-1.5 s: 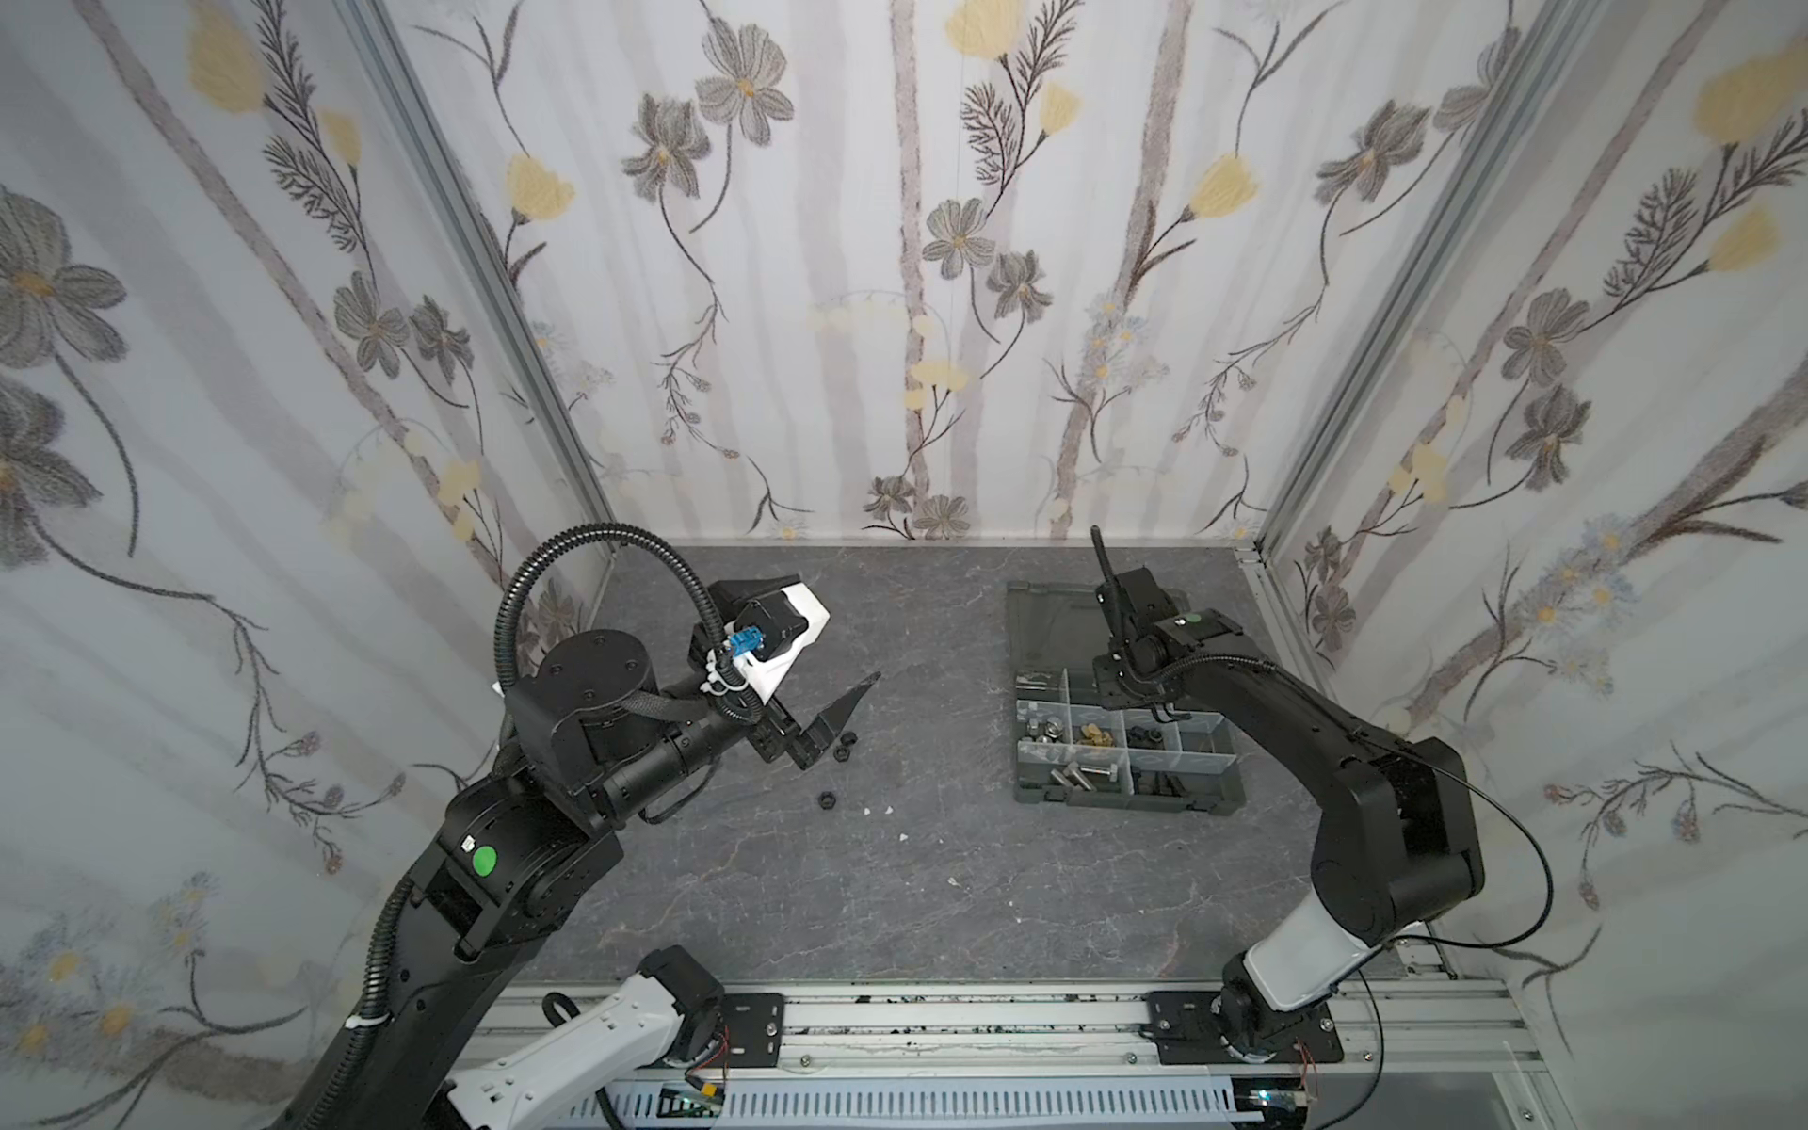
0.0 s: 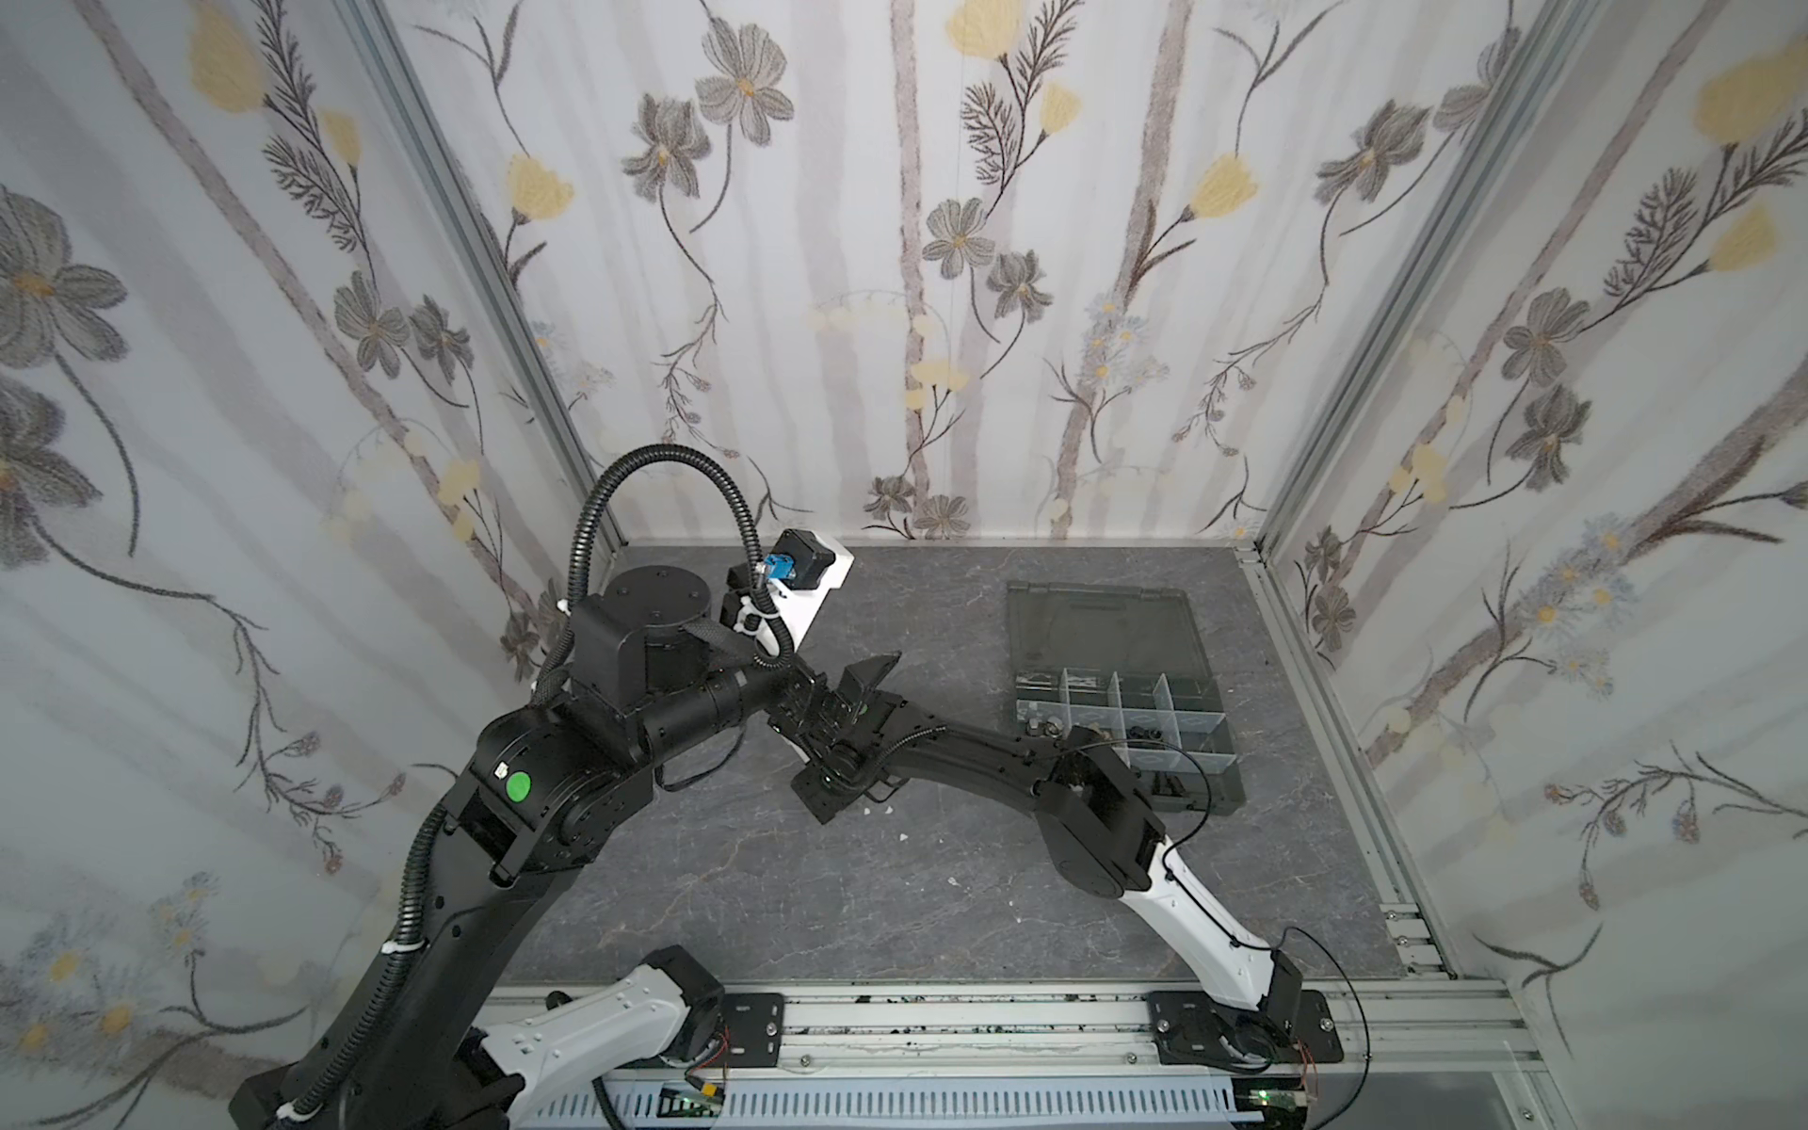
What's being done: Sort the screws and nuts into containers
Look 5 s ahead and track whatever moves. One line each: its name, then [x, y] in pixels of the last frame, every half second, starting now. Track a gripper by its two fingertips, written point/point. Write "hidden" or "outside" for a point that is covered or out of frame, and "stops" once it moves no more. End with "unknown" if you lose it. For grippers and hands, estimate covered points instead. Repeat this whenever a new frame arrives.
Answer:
right gripper: [822, 808]/[828, 788] [831, 807]/[836, 789] [839, 806]/[845, 790] [911, 774]/[917, 760] [1103, 710]/[1112, 699] [1133, 725]/[1146, 719] [1135, 730]/[1152, 724] [1104, 716]/[1120, 709] [937, 698]/[944, 681] [878, 730]/[887, 711] [842, 749]/[853, 729]

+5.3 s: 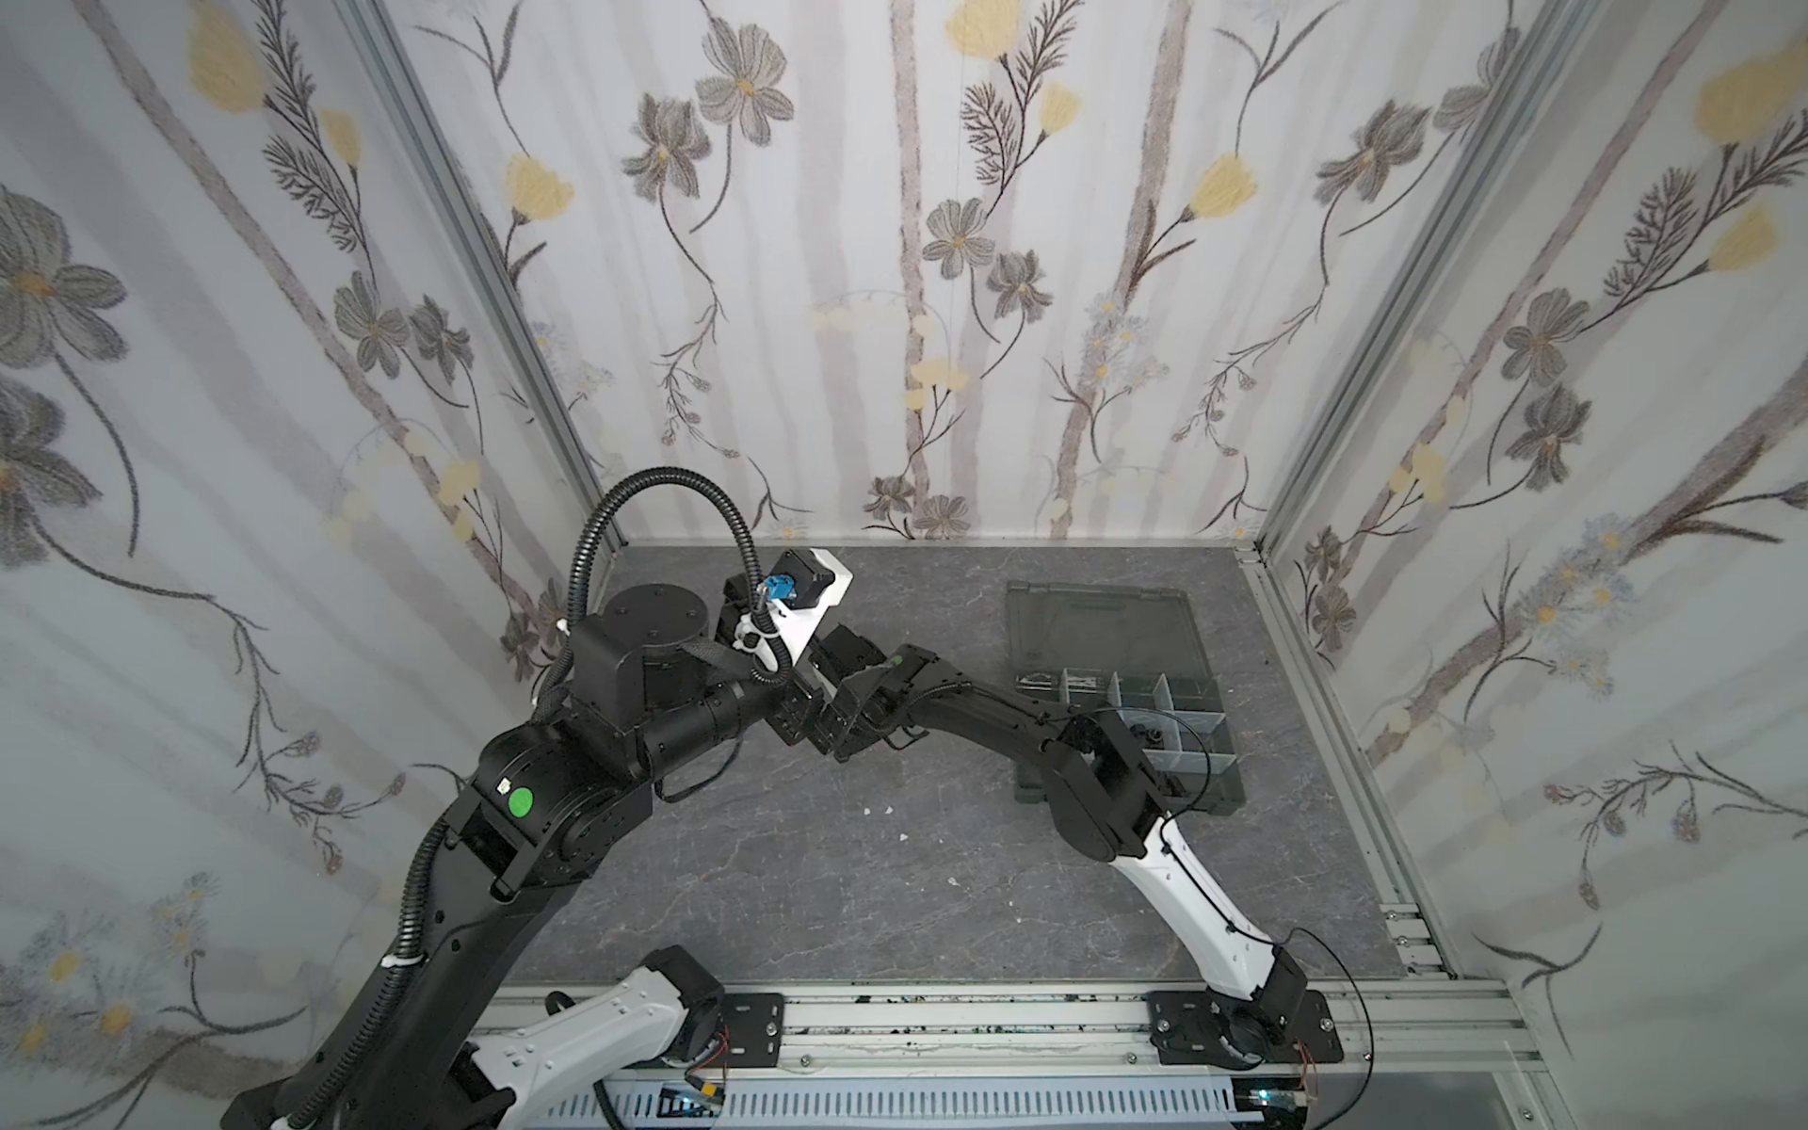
right gripper: [842, 749]/[853, 729] [845, 746]/[853, 732] [948, 722]/[957, 710] [1060, 704]/[1070, 694] [1144, 716]/[1155, 710] [1154, 728]/[1169, 723] [1073, 716]/[1086, 705] [921, 716]/[929, 698] [840, 745]/[848, 725] [836, 761]/[845, 741] [838, 763]/[845, 748]

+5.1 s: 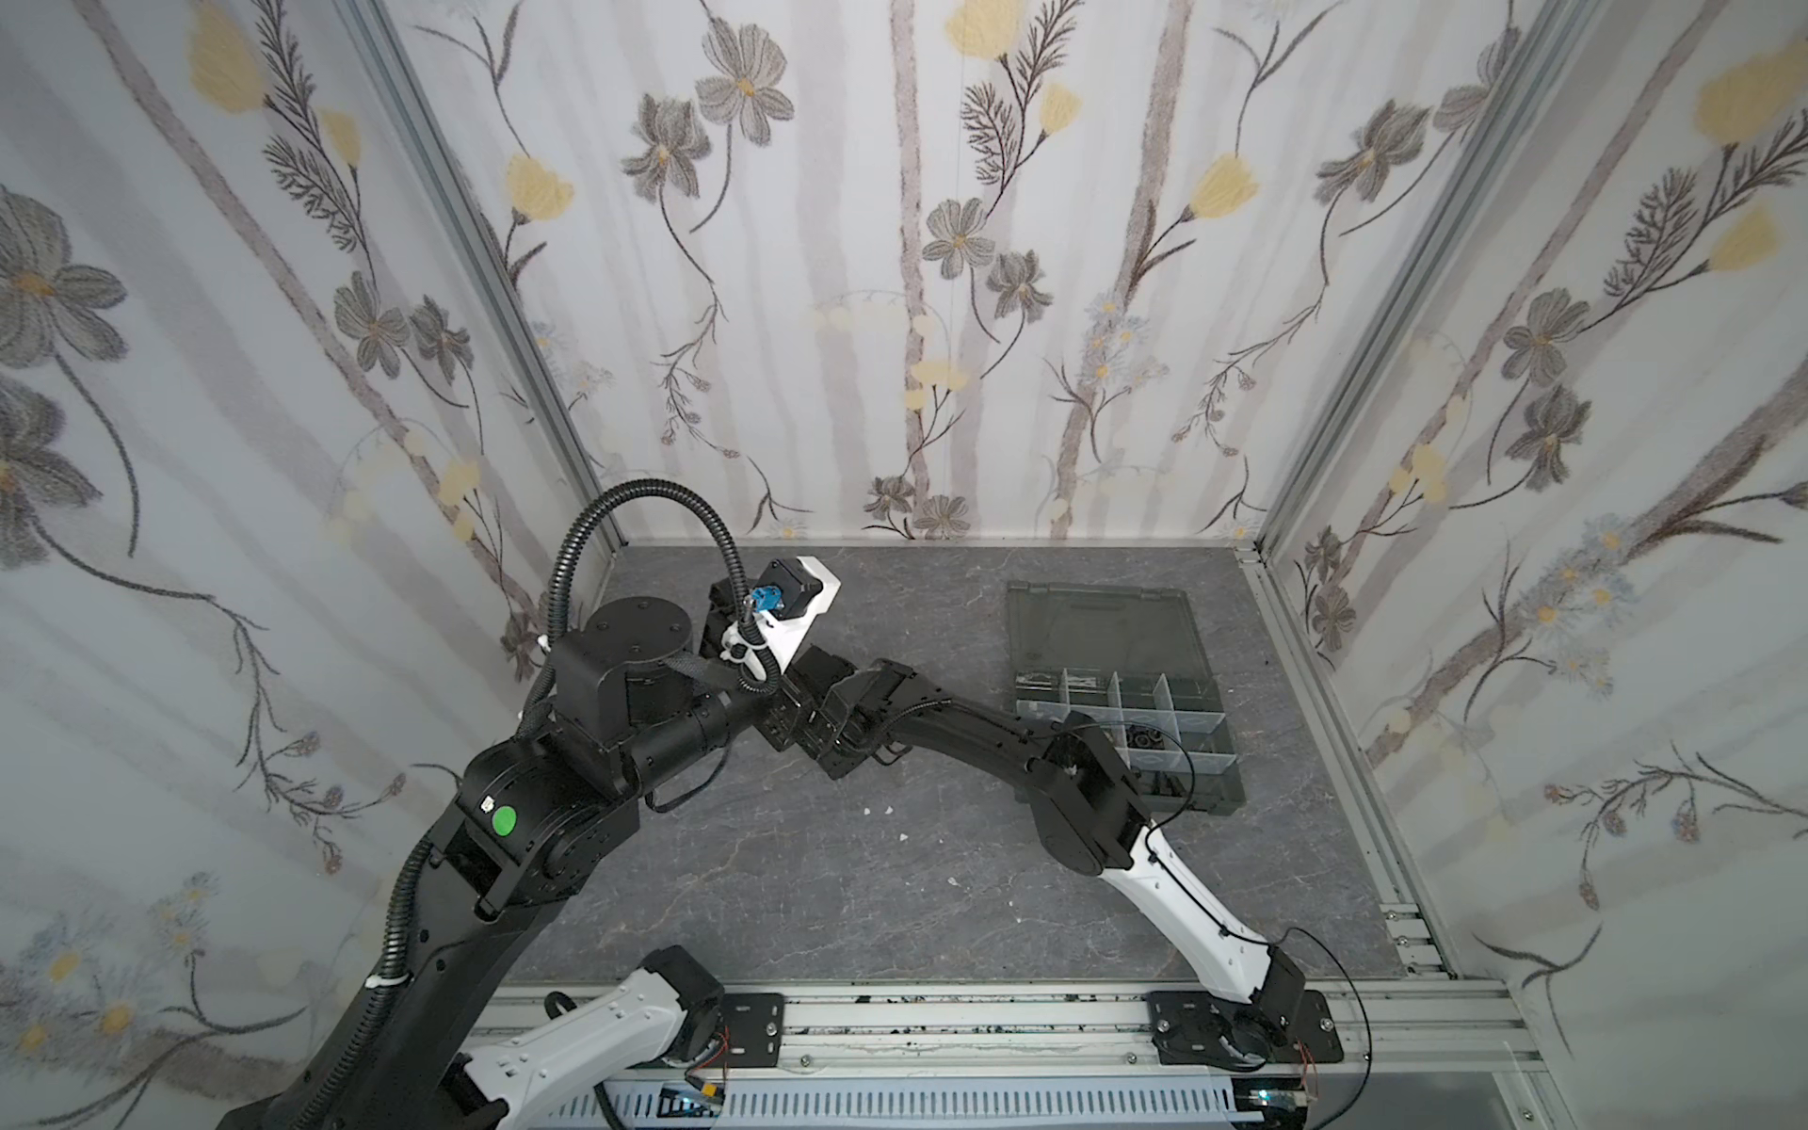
left gripper: [879, 667]/[797, 582] [881, 667]/[799, 582] [896, 661]/[814, 576] [900, 656]/[818, 572] [901, 655]/[819, 571] [901, 653]/[819, 568] [901, 653]/[822, 568] [912, 638]/[833, 557] [901, 579]/[825, 531] [787, 610]/[721, 593] [730, 648]/[669, 649]
right gripper: [839, 763]/[845, 749] [890, 734]/[898, 720] [1075, 704]/[1084, 693] [1144, 713]/[1155, 706] [1156, 726]/[1167, 720] [1149, 731]/[1162, 725] [1144, 732]/[1161, 726] [1147, 720]/[1164, 715] [1124, 684]/[1138, 672] [1138, 649]/[1169, 642] [1140, 640]/[1187, 639]

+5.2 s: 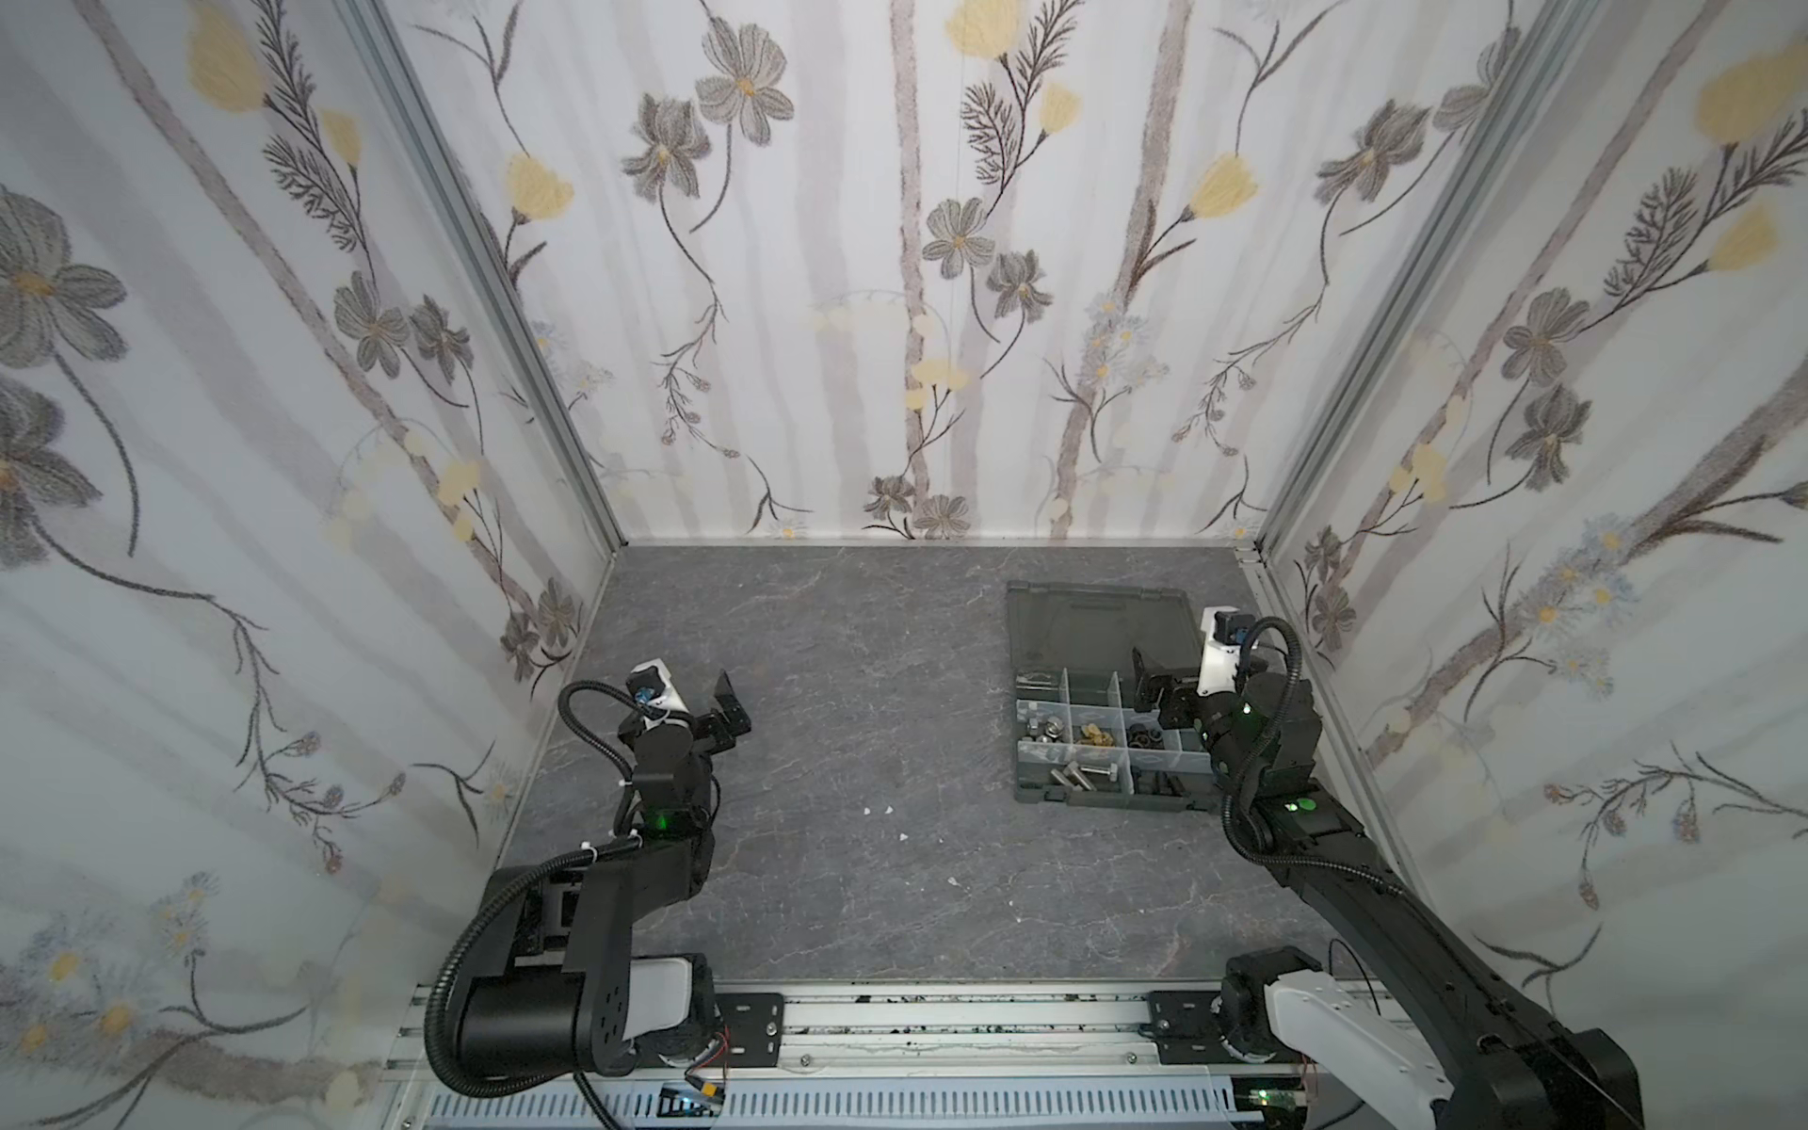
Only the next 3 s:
right gripper: [1136, 647]/[1189, 650] [1136, 647]/[1189, 650] [1143, 657]/[1197, 659] [1153, 670]/[1206, 670] [1161, 681]/[1215, 681] stops

